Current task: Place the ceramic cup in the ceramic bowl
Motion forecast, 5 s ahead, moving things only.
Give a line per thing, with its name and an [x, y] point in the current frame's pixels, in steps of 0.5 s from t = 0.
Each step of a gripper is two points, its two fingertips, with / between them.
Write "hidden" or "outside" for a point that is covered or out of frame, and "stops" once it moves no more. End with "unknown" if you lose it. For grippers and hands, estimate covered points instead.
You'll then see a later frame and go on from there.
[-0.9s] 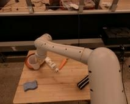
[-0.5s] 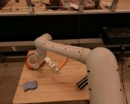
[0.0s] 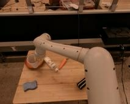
robot's right gripper: [37, 62]/[36, 62] [36, 62]/[35, 62] [36, 61]/[35, 61] [36, 61]/[35, 61] [35, 61]/[34, 61] [35, 61]/[34, 61] [34, 61]/[34, 61] [34, 61]/[33, 61] [36, 61]/[32, 61] [36, 61]/[32, 61] [38, 61]/[30, 61]

